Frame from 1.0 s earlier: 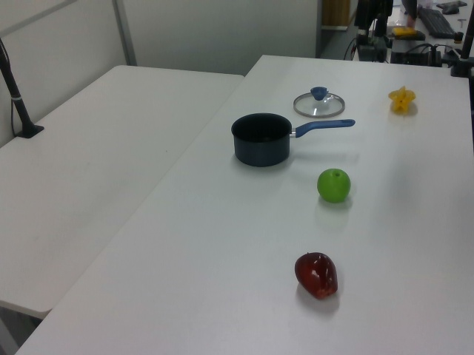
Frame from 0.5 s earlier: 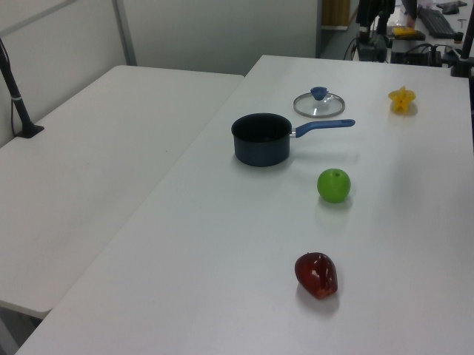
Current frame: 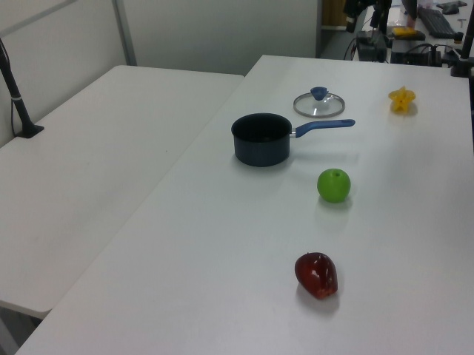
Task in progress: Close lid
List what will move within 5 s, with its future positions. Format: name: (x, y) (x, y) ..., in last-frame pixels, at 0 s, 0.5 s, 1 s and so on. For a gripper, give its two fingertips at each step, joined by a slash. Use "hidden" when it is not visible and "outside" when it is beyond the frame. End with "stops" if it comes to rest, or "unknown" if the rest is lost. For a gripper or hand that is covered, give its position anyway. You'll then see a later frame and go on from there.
glass lid with blue knob: (319, 104) (319, 104) (319, 104) (319, 104) (319, 104) (315, 103) (311, 92) (308, 85) (296, 91) (272, 101) (264, 115)
gripper: (372, 26)/(349, 31) (354, 31)/(328, 30) (339, 71)/(316, 72) (334, 84)/(311, 86) (328, 91)/(305, 92) (321, 97)/(306, 98) (318, 85)/(304, 85) (315, 78)/(300, 80) (302, 86)/(286, 89) (278, 93)/(261, 97) (271, 106)/(254, 111)

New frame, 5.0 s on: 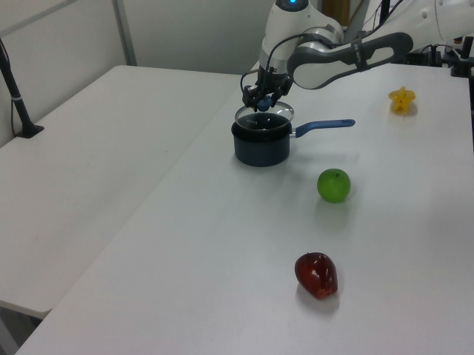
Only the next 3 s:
glass lid with blue knob: (264, 115) (262, 117) (260, 124) stops
gripper: (271, 106)/(254, 111) (268, 108)/(252, 113) (266, 116)/(249, 121) (266, 118)/(249, 123) (274, 113)/(246, 119) (277, 90)/(248, 92) (326, 58)/(302, 63)

